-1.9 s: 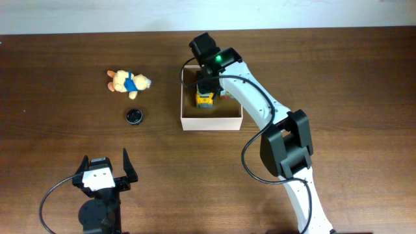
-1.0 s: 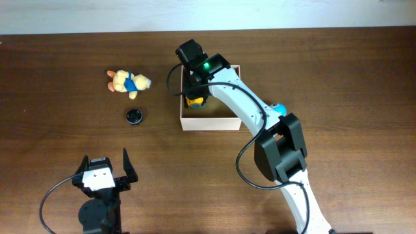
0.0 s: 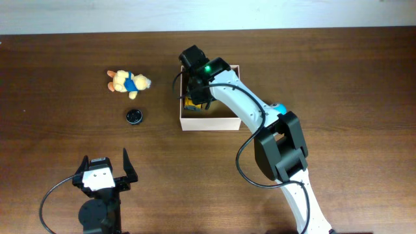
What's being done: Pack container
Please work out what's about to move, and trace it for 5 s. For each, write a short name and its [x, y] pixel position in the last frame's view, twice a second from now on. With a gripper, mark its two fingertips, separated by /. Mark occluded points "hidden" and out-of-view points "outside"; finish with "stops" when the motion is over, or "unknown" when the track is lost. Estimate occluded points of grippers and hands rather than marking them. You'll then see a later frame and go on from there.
right gripper: [187, 98]/[204, 98] [186, 96]/[209, 96] [185, 95]/[209, 95] [185, 94]/[208, 95] [185, 94]/[208, 95] [188, 93]/[211, 94] [199, 87]/[221, 86] [215, 73]/[237, 72] [253, 70]/[277, 70] [259, 86]/[284, 87] [263, 100]/[289, 101]

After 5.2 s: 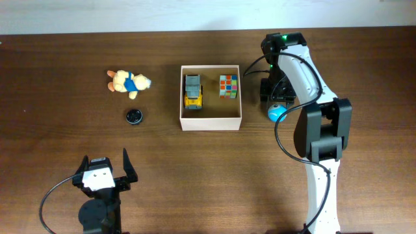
blue ball: [277, 113] [276, 114] [275, 112] [273, 93] [263, 74] [223, 75] hidden [213, 81] [212, 84] [211, 86] [211, 88]
right gripper: [263, 104]/[290, 105] [264, 109]/[288, 110] [266, 107]/[283, 109] [264, 89]/[282, 90] [255, 71]/[272, 70] [214, 75]/[231, 71] [206, 77]/[223, 73] [205, 82]/[222, 78] [204, 86]/[221, 82] [203, 84]/[222, 80] [202, 81]/[223, 77]

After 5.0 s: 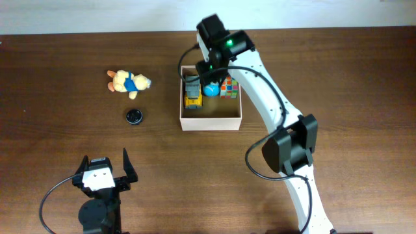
left gripper: [86, 155]/[125, 148] [86, 155]/[125, 148] [86, 155]/[125, 148] [84, 141]/[122, 137] [79, 109]/[115, 112] [97, 84]/[124, 94] [113, 70]/[132, 85] [117, 69]/[132, 87] [121, 69]/[132, 89] [123, 69]/[130, 88] [126, 66]/[131, 83]
right gripper: [202, 81]/[223, 77] [247, 62]/[268, 61] [292, 44]/[313, 45] [287, 60]/[309, 63] stops

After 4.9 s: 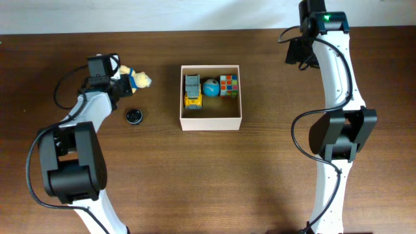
yellow plush duck in blue shirt: [131, 79] [142, 64] [148, 57] [178, 71] [209, 86] [224, 92] [232, 96] [229, 101] hidden [224, 101] [224, 101]
left gripper: [124, 69]/[129, 86] [136, 55]/[138, 73] [140, 47]/[140, 65] [171, 63]/[179, 75] [202, 79]/[217, 84] [216, 86]/[232, 92] [224, 90]/[239, 97] [218, 98]/[236, 111] [215, 96]/[237, 114] [201, 94]/[226, 109] [167, 98]/[195, 107]

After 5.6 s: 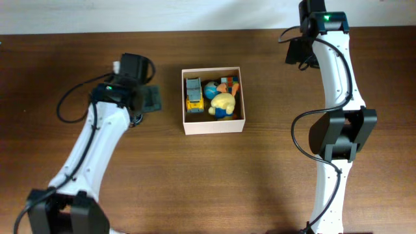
left gripper: [127, 103]/[158, 104] [122, 107]/[153, 105] [125, 112]/[155, 110] [125, 117]/[156, 114] [126, 118]/[154, 115] [129, 118]/[145, 116] [129, 112]/[145, 110] [129, 107]/[146, 105] [127, 104]/[147, 102] [123, 106]/[147, 104] [123, 108]/[150, 106]

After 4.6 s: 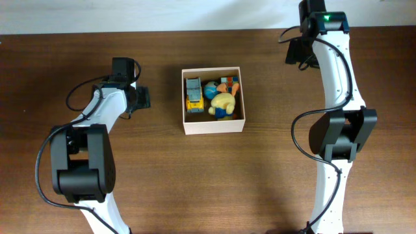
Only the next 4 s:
left gripper: [122, 106]/[148, 104] [124, 108]/[150, 106] [129, 108]/[144, 107] [127, 100]/[142, 99] [125, 92]/[140, 91] [148, 89]/[163, 91] [178, 101]/[192, 108] [184, 107]/[196, 115] [187, 110]/[198, 118]

